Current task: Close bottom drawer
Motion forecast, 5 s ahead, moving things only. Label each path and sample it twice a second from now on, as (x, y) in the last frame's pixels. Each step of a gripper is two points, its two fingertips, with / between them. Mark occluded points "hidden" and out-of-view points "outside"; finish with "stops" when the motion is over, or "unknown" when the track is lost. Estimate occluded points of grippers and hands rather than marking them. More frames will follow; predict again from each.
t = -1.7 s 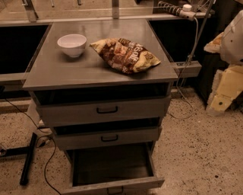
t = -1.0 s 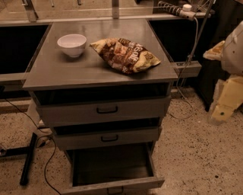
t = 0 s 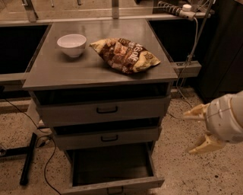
robot gripper with yellow fingers: (183, 116)/(188, 152) (177, 130)/(180, 142) (172, 139)/(173, 144) (167, 146)/(168, 151) (161, 156)/(162, 160) (156, 167)/(157, 172) (156, 169)/(156, 173) (156, 167)/(157, 171) (154, 169)/(154, 173) (151, 174)/(152, 178) (148, 178)/(149, 182)

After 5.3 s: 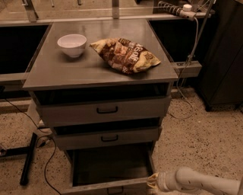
gray drawer with black handle: (113, 170) (113, 170) (113, 170) (113, 170) (113, 170) (113, 170) (113, 170) (112, 168) (111, 158) (110, 150) (110, 148)
robot gripper with yellow fingers: (147, 180)/(147, 183) (145, 182)/(145, 185) (143, 184)/(143, 187) (140, 186)/(141, 189) (138, 188)/(138, 191) (138, 188)/(138, 191) (138, 188)/(138, 191) (137, 182)/(139, 193) (136, 175)/(137, 192) (135, 170)/(136, 186) (135, 166)/(136, 176)

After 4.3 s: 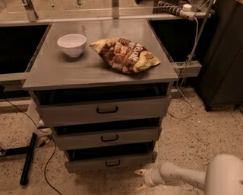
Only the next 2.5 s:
robot gripper with yellow fingers: (134, 172)/(136, 189) (135, 167)/(136, 179) (135, 163)/(136, 169) (135, 159)/(136, 164) (135, 158)/(135, 166) (134, 157)/(135, 169)

